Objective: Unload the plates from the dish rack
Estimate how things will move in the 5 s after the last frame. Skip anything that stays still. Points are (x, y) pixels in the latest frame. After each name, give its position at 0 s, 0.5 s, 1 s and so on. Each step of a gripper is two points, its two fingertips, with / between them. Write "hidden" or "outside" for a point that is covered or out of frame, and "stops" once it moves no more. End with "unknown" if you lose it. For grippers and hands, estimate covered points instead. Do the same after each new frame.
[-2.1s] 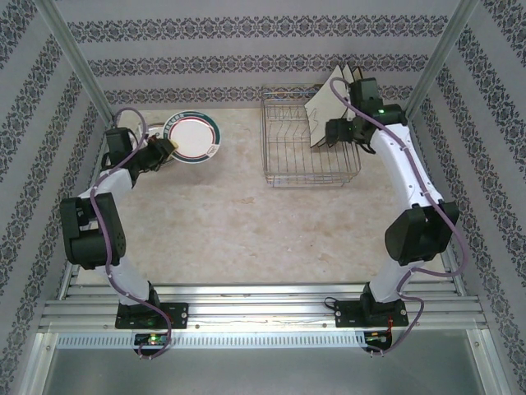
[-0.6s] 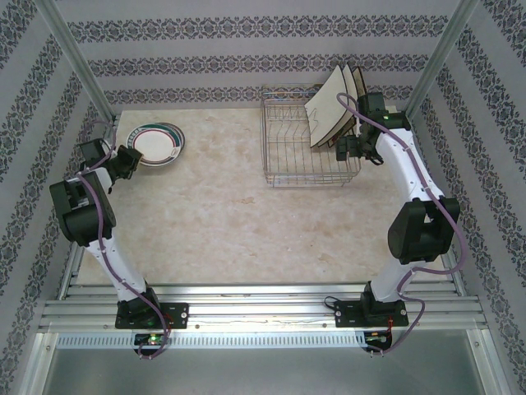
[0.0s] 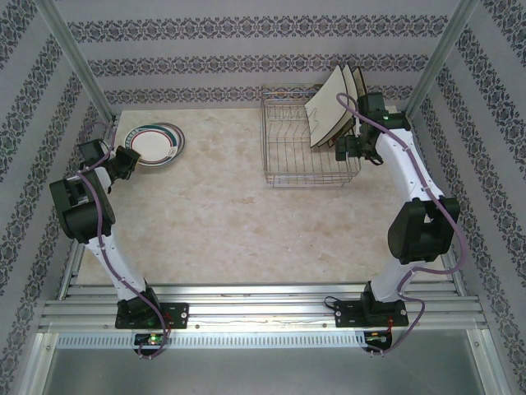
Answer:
robot's left gripper: (138, 156)/(138, 155) (138, 155)/(139, 152) (140, 157)/(146, 150) (130, 173)/(152, 160) (155, 160)/(183, 157) (166, 167)/(195, 166) stops
robot's right gripper: (344, 155)/(375, 154) (342, 155)/(372, 154) (338, 154)/(368, 152) (334, 153)/(364, 150) (332, 129)/(362, 127) (320, 102)/(350, 99) (321, 105)/(349, 101) (320, 103)/(345, 101) (323, 104)/(333, 104) (331, 103)/(332, 103) (330, 103)/(332, 103)

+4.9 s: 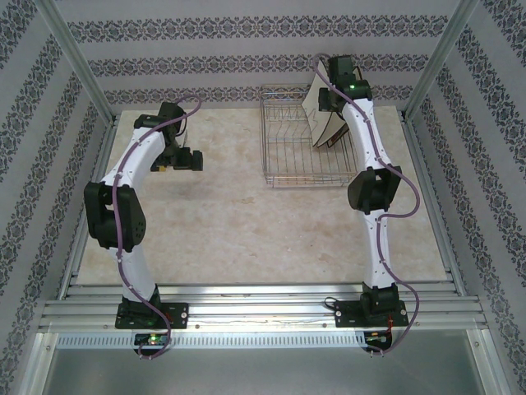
white square plate: (320, 104) (320, 104) (322, 100) (327, 88) (320, 89) (288, 112) (275, 119) (265, 126) (258, 129) (252, 131) (248, 134)
robot's left gripper: (166, 170)/(195, 170) (167, 169)/(196, 169) (167, 169)/(196, 169) (166, 169)/(195, 170) (166, 169)/(195, 170) (168, 170)/(196, 170) (181, 169)/(208, 168) (216, 150)/(231, 144) (226, 148)/(234, 141) (233, 139)/(233, 139) (229, 144)/(229, 143)
robot's right gripper: (330, 103)/(332, 103) (330, 102)/(331, 102) (333, 98)/(335, 98) (344, 81)/(345, 81) (341, 88)/(343, 88) (312, 123)/(313, 124) (299, 130)/(300, 131) (294, 135)/(294, 136) (281, 140)/(281, 141) (278, 141)/(279, 142) (276, 143)/(276, 144)

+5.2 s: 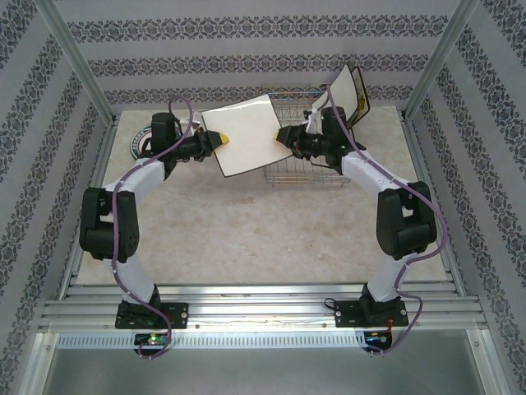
white square plate: (247, 136) (228, 137) (208, 137) (206, 141) (208, 145) (210, 148) (213, 148) (215, 149) (216, 150) stops
robot's left gripper: (226, 141)/(227, 140) (212, 152)/(213, 151) (192, 146)/(193, 145) (182, 154)/(183, 152) (202, 162)/(203, 161) (208, 162)/(208, 161) (213, 164)/(214, 162) (213, 166)/(215, 159) (214, 166)/(218, 145) (216, 172)/(222, 149) (213, 183)/(226, 161)
robot's right gripper: (274, 137)/(280, 143) (279, 111)/(299, 121) (313, 122)/(343, 123) (331, 130)/(363, 127) (327, 132)/(359, 128) (324, 134)/(356, 129) (321, 135)/(352, 130) (320, 134)/(351, 130) (319, 135)/(349, 131) (319, 139)/(349, 136) (316, 139)/(346, 137)

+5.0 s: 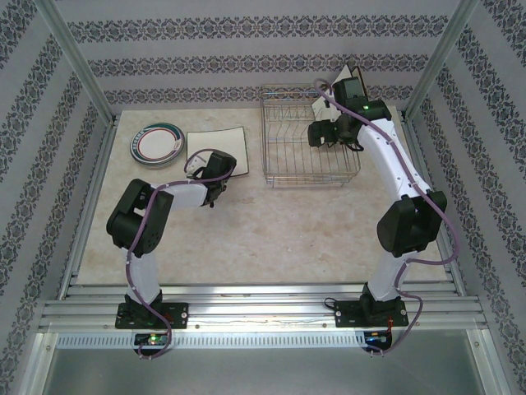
robot's left gripper: (213, 183)/(226, 161) (212, 177)/(230, 156) (210, 167)/(232, 150) (204, 133)/(234, 129) (197, 140)/(226, 141) (193, 140)/(222, 141) (193, 145)/(221, 146) stops
robot's right gripper: (316, 139)/(346, 137) (314, 142)/(343, 141) (321, 142)/(350, 142) (337, 110)/(369, 111) (337, 91)/(367, 92) (335, 99)/(363, 99) (333, 99)/(353, 101) (340, 97)/(343, 97) (339, 96)/(341, 96) (351, 84)/(353, 84) (350, 94)/(352, 94)

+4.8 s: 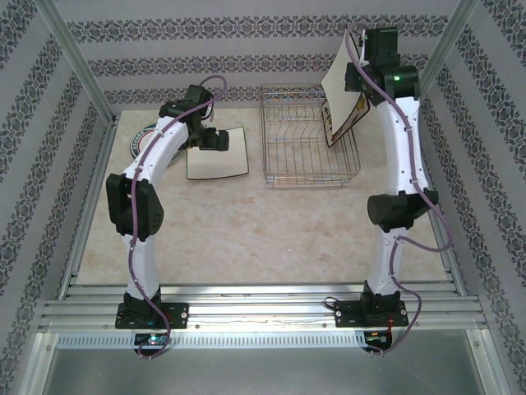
white square plate: (343, 82) (314, 121) (301, 125) (291, 129) (287, 132) (282, 132) (275, 128) (269, 136) (234, 132) (207, 131) (201, 136)
robot's left gripper: (193, 146)/(221, 147) (191, 150)/(220, 151) (192, 152)/(220, 153) (201, 148)/(229, 150) (224, 144)/(247, 142) (246, 136)/(260, 132) (253, 133)/(254, 132) (250, 143)/(251, 142) (218, 130)/(219, 129) (189, 143)/(191, 142) (192, 148)/(193, 146)
robot's right gripper: (359, 75)/(361, 76) (338, 116)/(339, 117) (326, 132)/(327, 133) (321, 135)/(321, 136) (317, 139)/(317, 140) (310, 136)/(310, 137) (303, 135)/(303, 136) (300, 124)/(313, 138) (316, 119)/(340, 128) (329, 122)/(359, 125) (324, 126)/(355, 127)

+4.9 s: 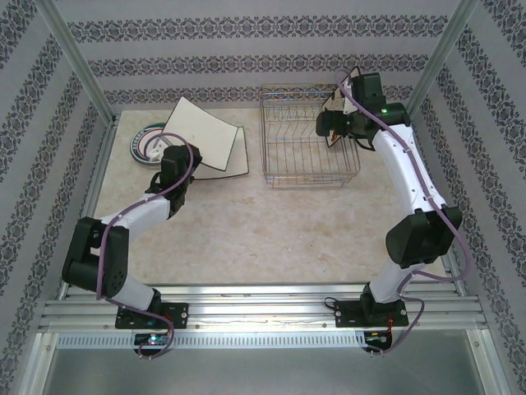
white square plate: (200, 134) (207, 142) (211, 144) (213, 146) (213, 147) (215, 151) stops
robot's left gripper: (190, 148)/(191, 147) (201, 156)/(202, 155) (207, 160)/(208, 159) (208, 161)/(208, 160) (210, 162)/(211, 160) (210, 167)/(212, 161) (212, 169)/(219, 150) (210, 178)/(225, 157) (212, 181)/(228, 161) (212, 180)/(232, 163) (192, 144)/(222, 139)
robot's right gripper: (323, 127)/(354, 128) (324, 126)/(356, 124) (324, 129)/(356, 126) (324, 129)/(355, 126) (322, 132)/(353, 129) (322, 133)/(352, 130) (321, 133)/(351, 131) (318, 132)/(348, 130) (318, 130)/(347, 128) (323, 129)/(352, 128) (339, 107)/(371, 107)

